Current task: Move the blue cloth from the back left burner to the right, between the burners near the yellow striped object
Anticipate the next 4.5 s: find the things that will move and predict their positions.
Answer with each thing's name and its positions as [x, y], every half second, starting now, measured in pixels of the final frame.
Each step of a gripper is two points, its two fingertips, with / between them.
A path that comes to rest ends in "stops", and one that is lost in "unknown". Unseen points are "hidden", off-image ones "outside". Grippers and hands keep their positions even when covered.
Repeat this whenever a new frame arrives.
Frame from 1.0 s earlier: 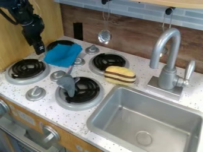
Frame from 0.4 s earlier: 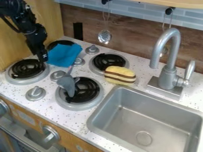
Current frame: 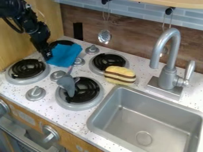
blue cloth: [63, 55] [63, 55] [64, 56] [65, 57] [72, 60] [77, 62] [85, 64] [89, 65] [88, 61] [86, 57]
black robot gripper: [48, 60]/[51, 57] [54, 61]/[57, 58] [58, 64]/[61, 61] [60, 66]/[62, 64] [67, 71]/[69, 70] [71, 74]/[73, 72] [77, 75]/[79, 74] [86, 77]/[87, 75] [85, 66]/[88, 65] [84, 55]/[86, 54]

